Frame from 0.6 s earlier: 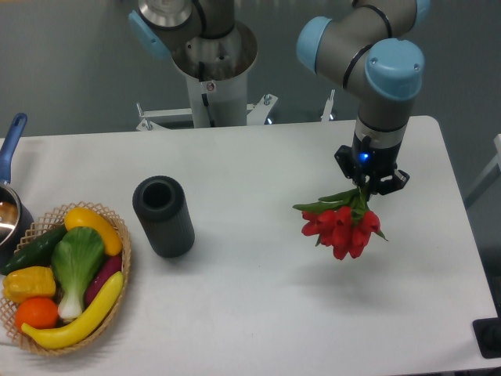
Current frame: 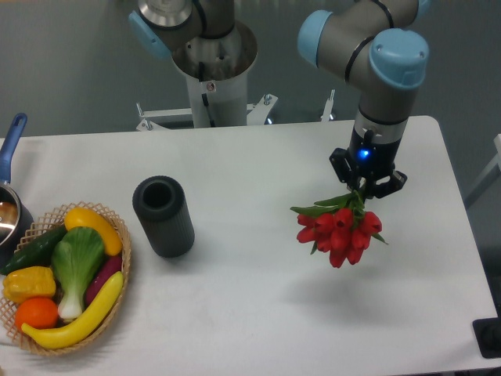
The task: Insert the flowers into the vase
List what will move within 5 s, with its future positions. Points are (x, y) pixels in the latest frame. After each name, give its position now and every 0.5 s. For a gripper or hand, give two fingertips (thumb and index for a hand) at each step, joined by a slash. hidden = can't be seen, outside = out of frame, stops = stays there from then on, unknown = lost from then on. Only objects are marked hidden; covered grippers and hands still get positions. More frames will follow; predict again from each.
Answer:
red tulip bouquet: (341, 227) (289, 198) (236, 168) (187, 137) (150, 117) (129, 124) (131, 142) (138, 160) (145, 166) (153, 173) (146, 174)
gripper: (359, 198)/(359, 198) (310, 209)/(310, 209) (239, 204)/(239, 204) (183, 171)/(183, 171) (147, 148)/(147, 148) (129, 156)/(129, 156) (134, 170)/(134, 170) (141, 188)/(138, 184) (151, 200)/(133, 172) (164, 201)/(137, 163) (177, 202)/(149, 167)

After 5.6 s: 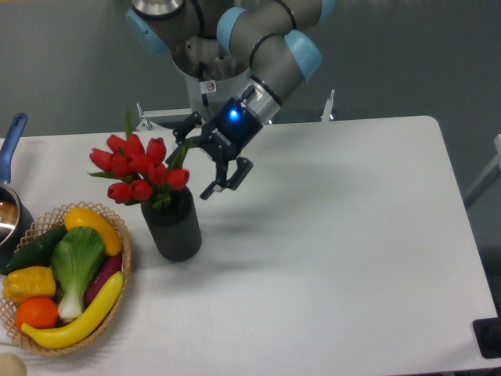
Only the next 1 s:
red tulip bouquet: (143, 174) (142, 172) (142, 188)
dark gray cylindrical vase: (171, 222) (171, 221) (171, 234)
human hand: outside (172, 290)/(137, 272) (192, 262)/(142, 236)
gripper: (198, 198)/(167, 166) (252, 181)/(213, 156) (361, 155)/(317, 145)

